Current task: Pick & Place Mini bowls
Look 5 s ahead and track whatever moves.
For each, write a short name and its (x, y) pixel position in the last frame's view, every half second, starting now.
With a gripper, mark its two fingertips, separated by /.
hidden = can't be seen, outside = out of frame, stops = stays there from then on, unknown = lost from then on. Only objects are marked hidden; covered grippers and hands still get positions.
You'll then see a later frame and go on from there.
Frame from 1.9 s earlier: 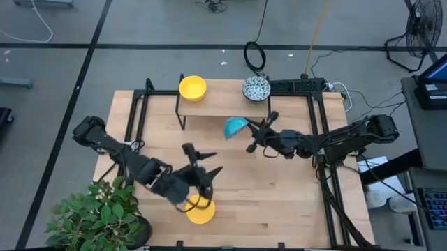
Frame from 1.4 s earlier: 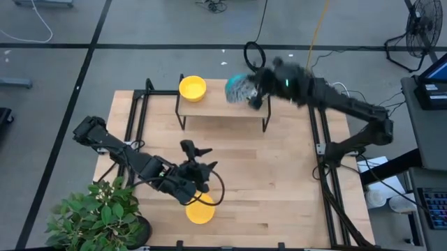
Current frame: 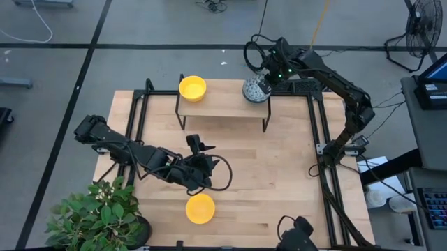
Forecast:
yellow bowl: (200, 208) (200, 208) (200, 208) (200, 208) (200, 208) (199, 207) (199, 204) (201, 200) (209, 144) (193, 82) (193, 83)
robot's left gripper: (216, 146)/(219, 159) (216, 147)/(220, 160) (207, 180)/(207, 192) (188, 183)/(191, 194) (191, 188)/(195, 198) (191, 187)/(194, 197) (192, 186)/(193, 194) (196, 189)/(196, 189) (207, 131)/(207, 131) (178, 76)/(178, 76) (182, 79)/(182, 79)
robot's right gripper: (264, 83)/(265, 82) (265, 71)/(269, 67) (266, 132)/(264, 125) (273, 160)/(270, 153) (275, 161)/(272, 153) (275, 161)/(272, 154) (272, 158)/(270, 150) stops

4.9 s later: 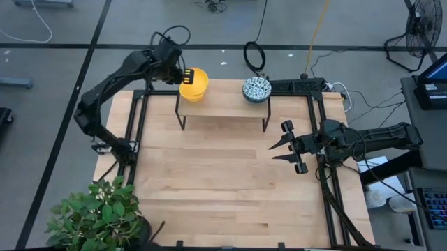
robot's left gripper: (182, 79)/(182, 79) (180, 82)/(180, 82) (179, 84)/(183, 85) (167, 76)/(171, 78) (132, 74)/(136, 76) (108, 93)/(112, 96) (143, 107)/(145, 110) (167, 114)/(168, 118) (178, 133)/(178, 139) (167, 132)/(167, 138) (169, 136)/(170, 141)
robot's right gripper: (273, 157)/(270, 150) (272, 158)/(270, 150) (272, 158)/(270, 150) (272, 158)/(270, 150) (272, 158)/(270, 150) (272, 158)/(270, 150) (272, 158)/(270, 150) (272, 158)/(270, 150) (269, 154)/(267, 146) (278, 155)/(276, 147) (283, 155)/(280, 147)

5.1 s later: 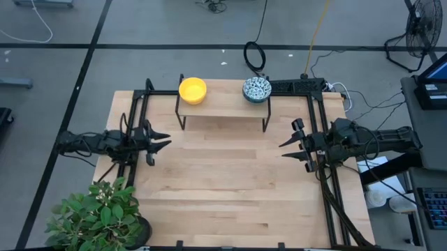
robot's right gripper: (283, 155)/(280, 147) (283, 155)/(280, 148) (282, 156)/(280, 148) (282, 156)/(280, 148) (281, 157)/(279, 150) (289, 152)/(287, 145) (299, 149)/(297, 142) (297, 148)/(295, 141) (291, 148)/(290, 141) (285, 151)/(284, 145) (283, 153)/(282, 147)

